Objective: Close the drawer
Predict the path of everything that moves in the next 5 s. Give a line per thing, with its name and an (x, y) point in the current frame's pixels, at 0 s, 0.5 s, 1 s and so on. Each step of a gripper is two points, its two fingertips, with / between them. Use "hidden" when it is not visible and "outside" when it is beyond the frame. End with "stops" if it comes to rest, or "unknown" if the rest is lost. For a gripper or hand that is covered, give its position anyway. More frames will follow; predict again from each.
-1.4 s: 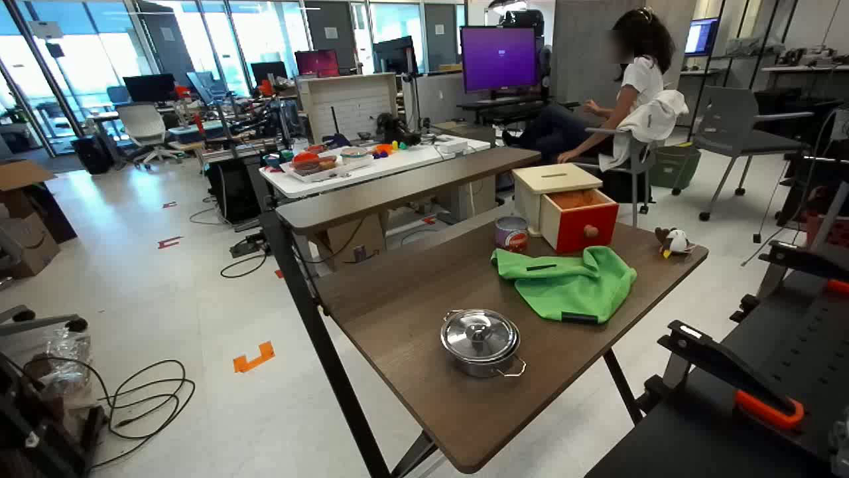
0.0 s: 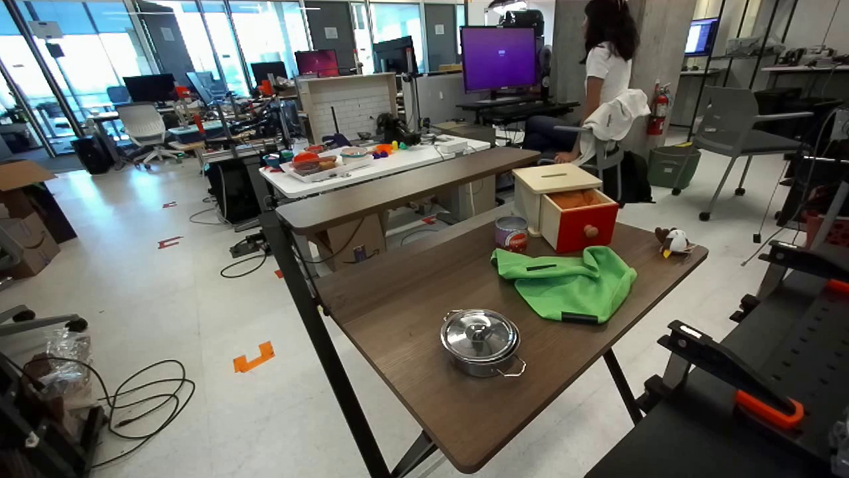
black robot gripper: outside outside outside outside (728, 125)/(765, 112) (691, 155)/(730, 147) (642, 193)/(684, 192) (609, 209)/(652, 206) (582, 219)/(625, 216) (566, 218)/(610, 216) (555, 213)/(600, 211)

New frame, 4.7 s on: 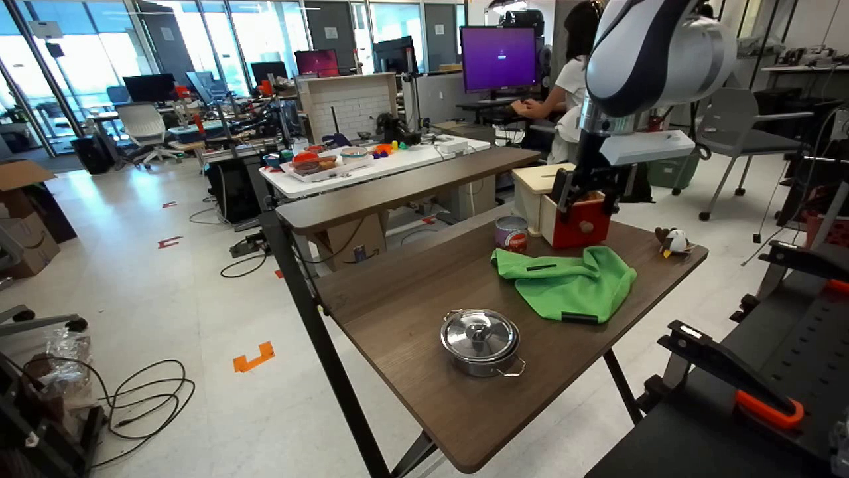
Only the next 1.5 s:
red wooden drawer: (574, 216) (567, 209) (562, 204) (562, 203)
black robot gripper: (562, 218)/(606, 215) (551, 211)/(597, 209) (545, 204)/(592, 202) (547, 203)/(594, 201)

